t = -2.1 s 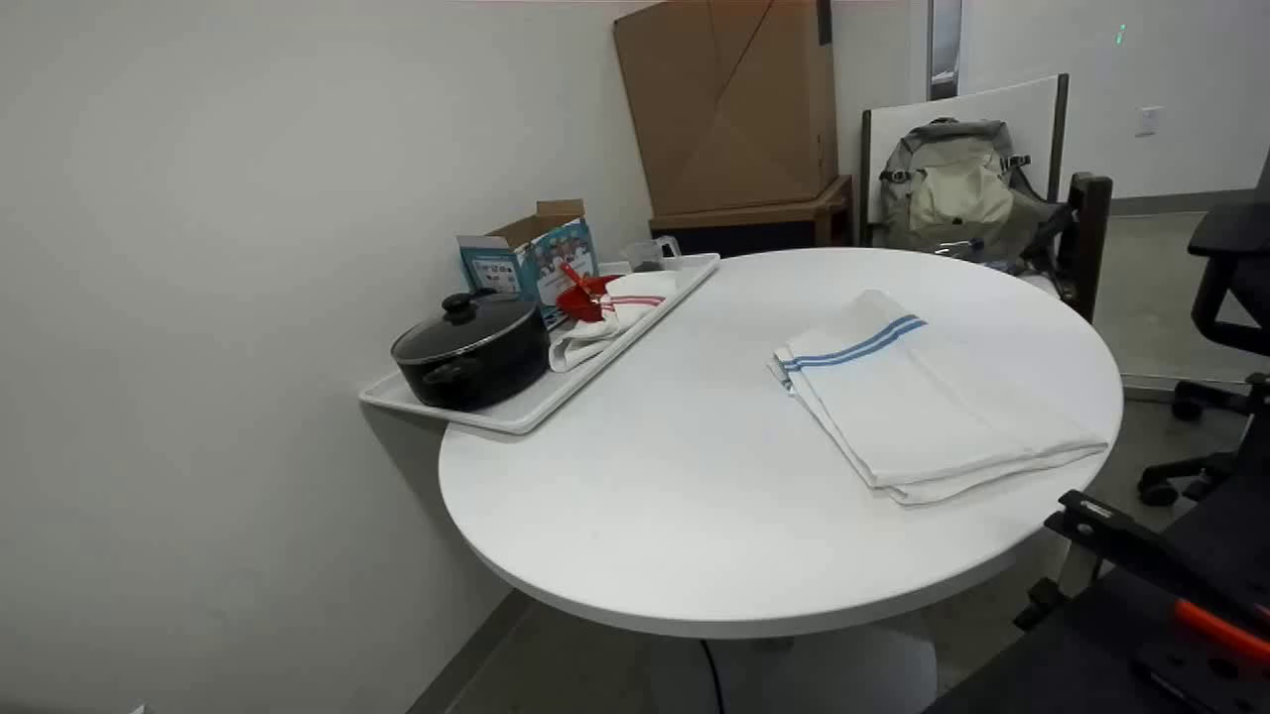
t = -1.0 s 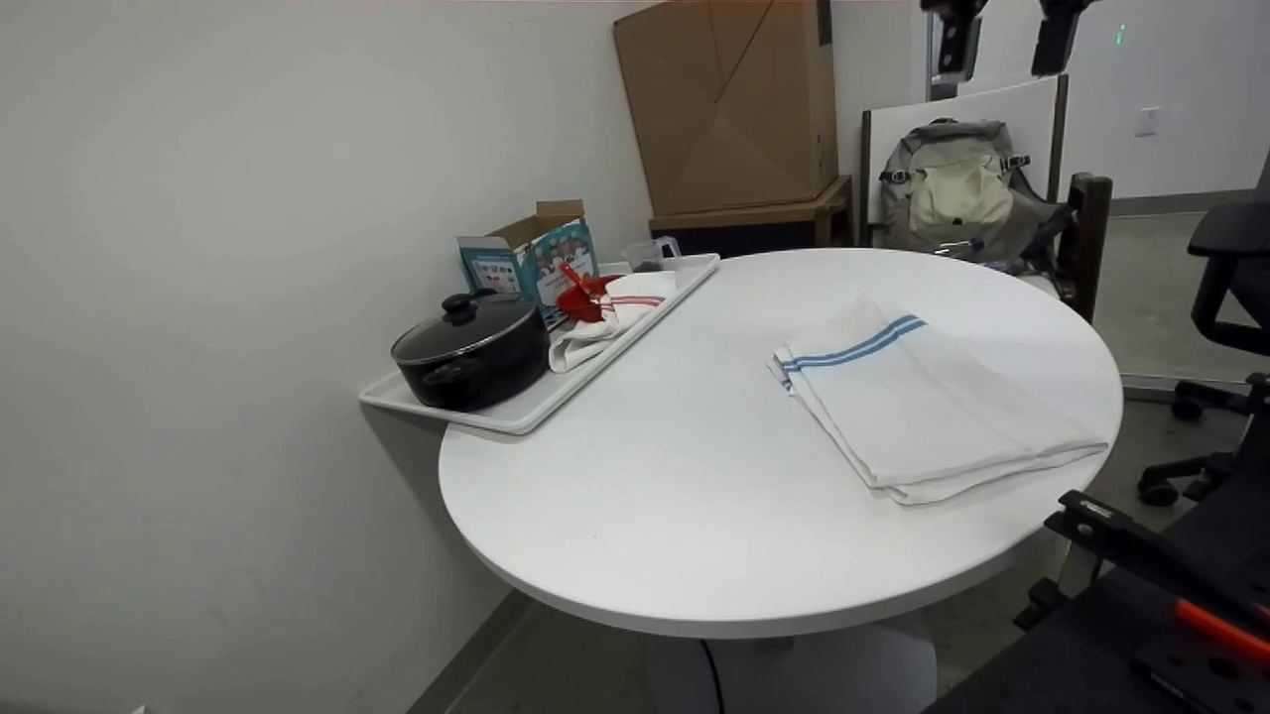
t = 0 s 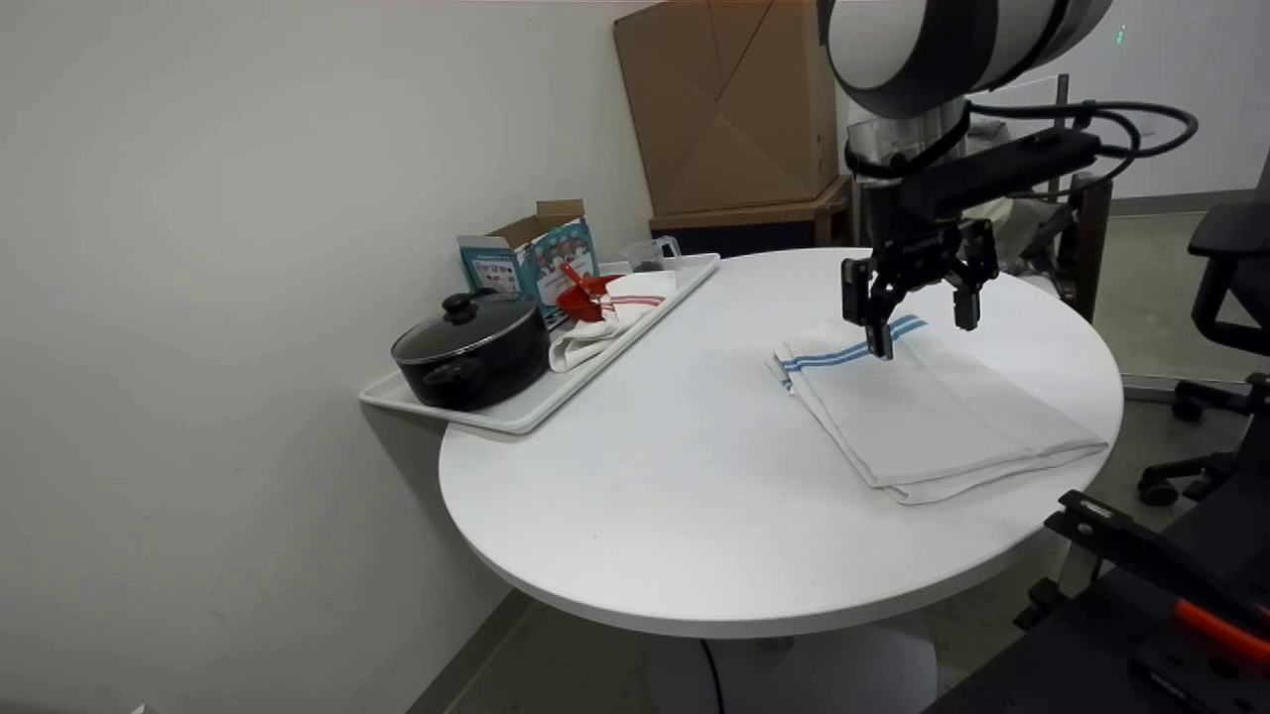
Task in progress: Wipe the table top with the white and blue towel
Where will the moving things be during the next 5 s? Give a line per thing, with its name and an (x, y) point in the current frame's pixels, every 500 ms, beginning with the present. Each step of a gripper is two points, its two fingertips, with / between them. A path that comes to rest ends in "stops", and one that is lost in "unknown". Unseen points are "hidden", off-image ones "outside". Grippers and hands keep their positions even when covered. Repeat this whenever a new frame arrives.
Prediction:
white towel with blue stripes: (919, 401) (919, 401) (919, 401) (917, 400) (913, 399) (913, 413) (907, 482) (891, 501) (864, 474) (831, 457) (777, 481)
gripper: (962, 328)/(886, 357) (944, 368)/(872, 392) (935, 381)/(864, 400) (930, 390)/(886, 400) (903, 393)/(898, 394) (897, 404)/(893, 405) (882, 464)/(878, 466) (867, 497)/(863, 499) (846, 454)/(842, 456) (821, 444)/(817, 446) (749, 444)/(745, 446)

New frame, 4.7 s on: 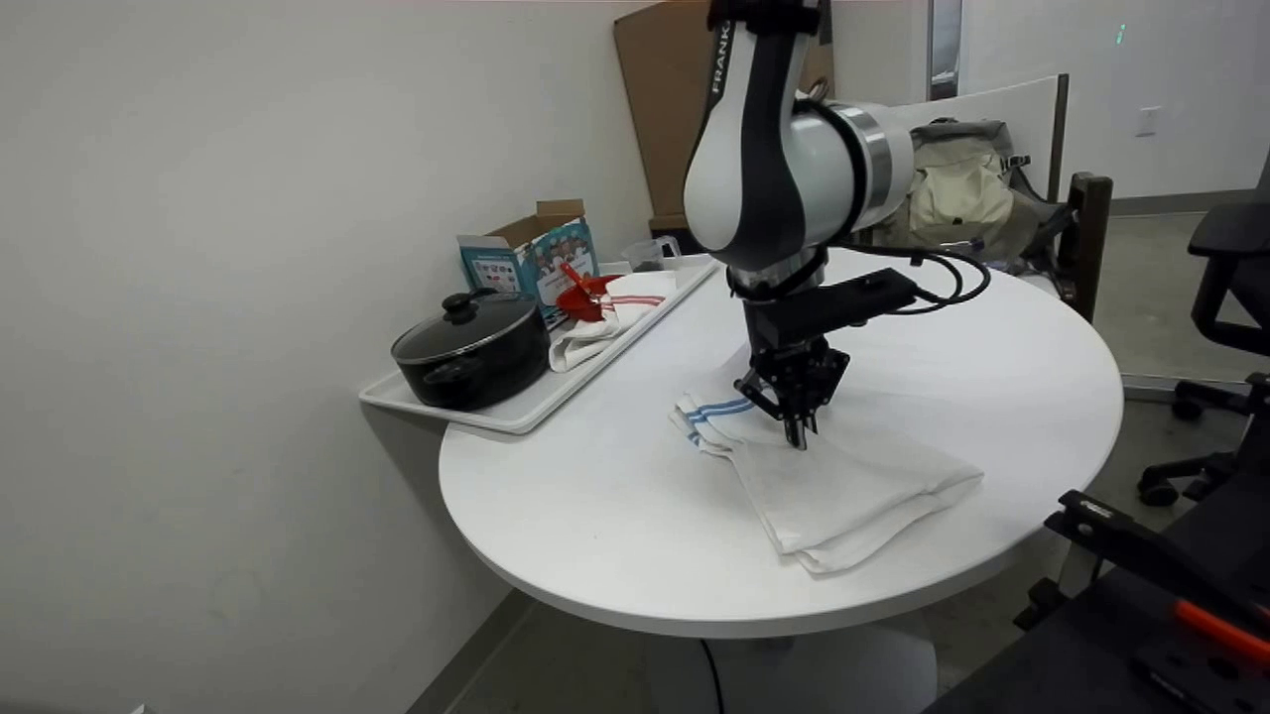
white towel with blue stripes: (820, 456) (756, 494) (693, 532) (656, 579) (681, 605) (688, 536) (737, 454) (788, 370) (856, 334) (929, 308) (970, 296)
gripper: (806, 444)/(802, 445) (715, 449)/(711, 450) (652, 489)/(648, 491) (640, 545)/(636, 547) (665, 594)/(661, 597) (694, 515)/(691, 517) (745, 426)/(741, 427) (801, 369)/(798, 370) (862, 334)/(859, 335) (934, 311)/(931, 311) (986, 298)/(982, 298)

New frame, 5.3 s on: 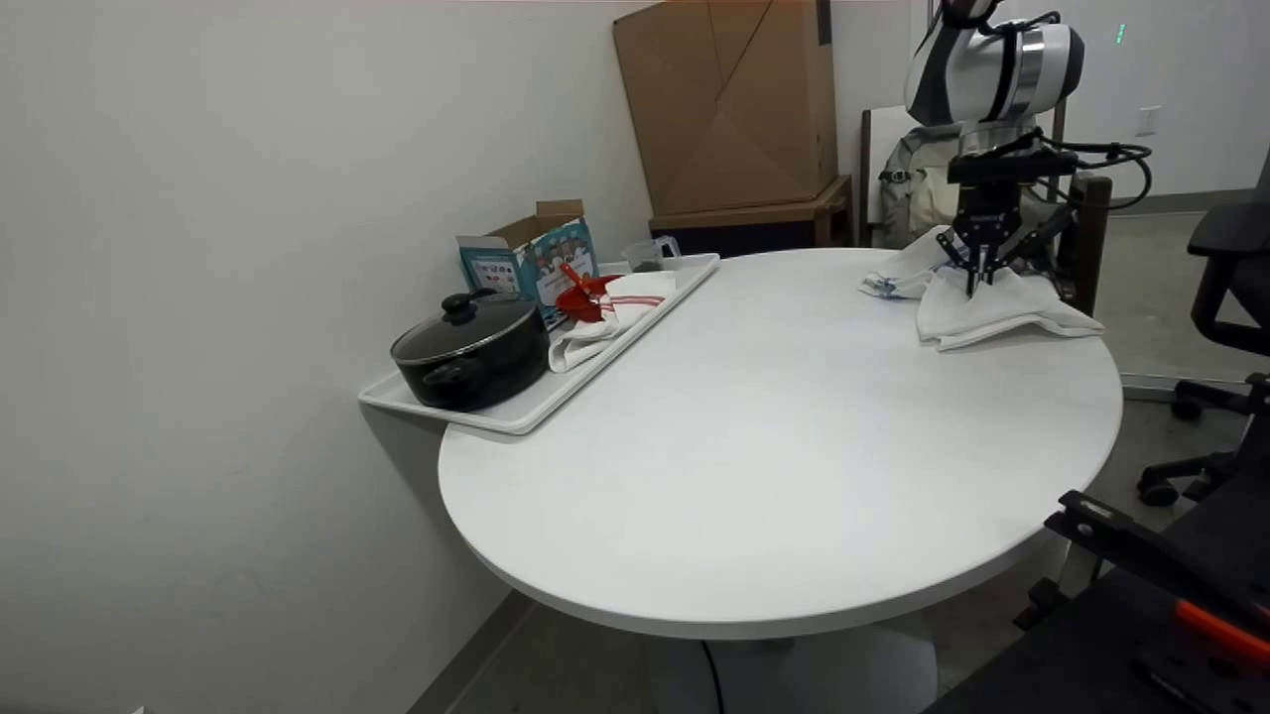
white towel with blue stripes: (978, 296) (956, 327) (920, 381) (899, 444) (870, 531) (845, 592) (838, 527) (846, 424) (881, 361) (934, 323) (965, 306)
gripper: (985, 299)/(982, 299) (952, 324)/(948, 325) (913, 370)/(910, 371) (888, 440)/(885, 442) (893, 591)/(892, 595) (870, 594)/(868, 597) (835, 499)/(832, 501) (846, 414)/(842, 416) (887, 357)/(884, 357) (939, 324)/(935, 324) (974, 308)/(970, 308)

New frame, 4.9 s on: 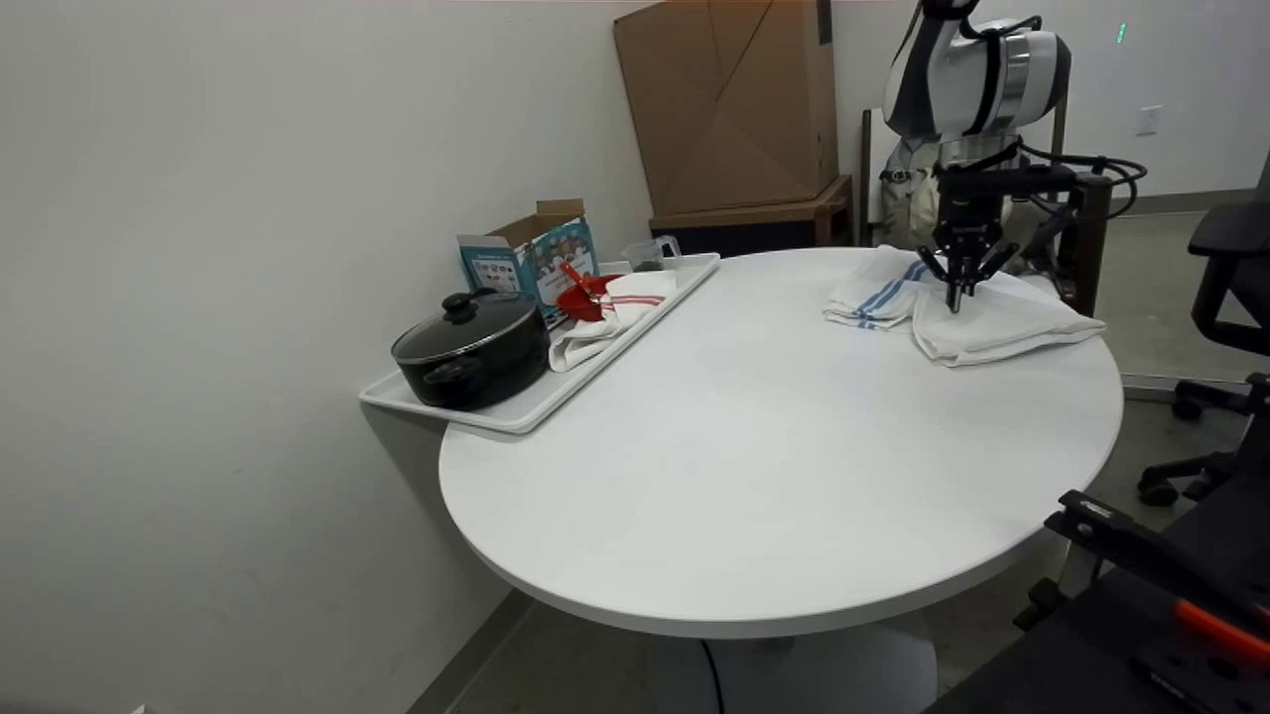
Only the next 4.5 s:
white towel with blue stripes: (960, 309) (979, 298) (955, 311) (884, 367) (868, 384) (857, 398) (860, 385) (869, 388) stops
gripper: (965, 312)/(961, 312) (988, 301)/(984, 301) (955, 313)/(951, 313) (883, 360)/(880, 361) (853, 421)/(850, 422) (850, 419)/(847, 420) (863, 375)/(859, 376) (879, 377)/(844, 382) (900, 303)/(838, 313) (905, 246)/(844, 259)

